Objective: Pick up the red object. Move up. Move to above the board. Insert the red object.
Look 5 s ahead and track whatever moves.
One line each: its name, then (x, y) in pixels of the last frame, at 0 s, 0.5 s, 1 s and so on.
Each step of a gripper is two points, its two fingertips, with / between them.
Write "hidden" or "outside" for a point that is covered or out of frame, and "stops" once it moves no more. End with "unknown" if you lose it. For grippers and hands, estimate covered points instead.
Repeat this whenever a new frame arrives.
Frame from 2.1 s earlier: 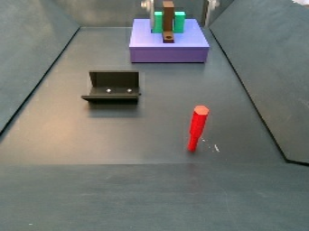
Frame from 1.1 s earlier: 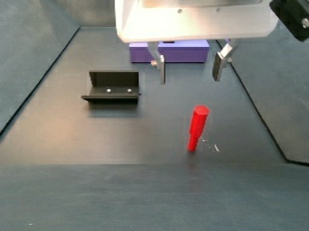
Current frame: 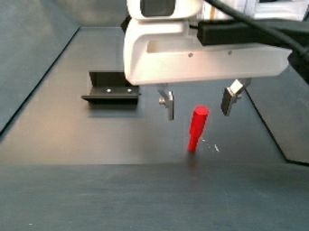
red hexagonal peg: (198, 127) (198, 127) (199, 127) (201, 126) (200, 126) (201, 113) (202, 77) (202, 32) (201, 5) hidden hidden
gripper: (171, 115)/(221, 112) (173, 126)/(223, 123) (188, 129)/(209, 128) (189, 129)/(211, 128) (187, 128)/(209, 127) (185, 119)/(208, 118) (191, 78)/(219, 76) outside outside outside outside

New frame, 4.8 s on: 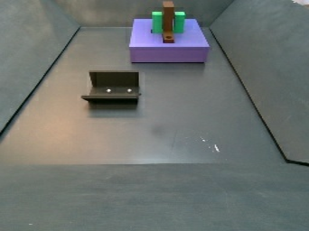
red hexagonal peg: hidden hidden hidden (161, 1) (162, 5) (163, 9) (166, 14) (168, 16) (169, 18) (170, 20) (171, 21)
gripper: outside outside outside outside outside outside (158, 8)/(171, 8) (160, 12)/(174, 12) (161, 15)/(174, 15) (166, 15)/(179, 16) (164, 19)/(177, 19)

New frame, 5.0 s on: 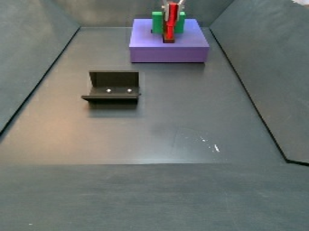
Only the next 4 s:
red hexagonal peg: (171, 21) (170, 24) (169, 26) (168, 27) (167, 27) (167, 27) (168, 27) (169, 24) (168, 27)
gripper: (164, 19)/(177, 19) (161, 26)/(173, 26) (161, 27)/(173, 27) (160, 27)/(173, 27) (160, 27)/(172, 27) (159, 26)/(172, 26) (160, 26)/(173, 26) (162, 23)/(175, 23) (161, 25)/(173, 25)

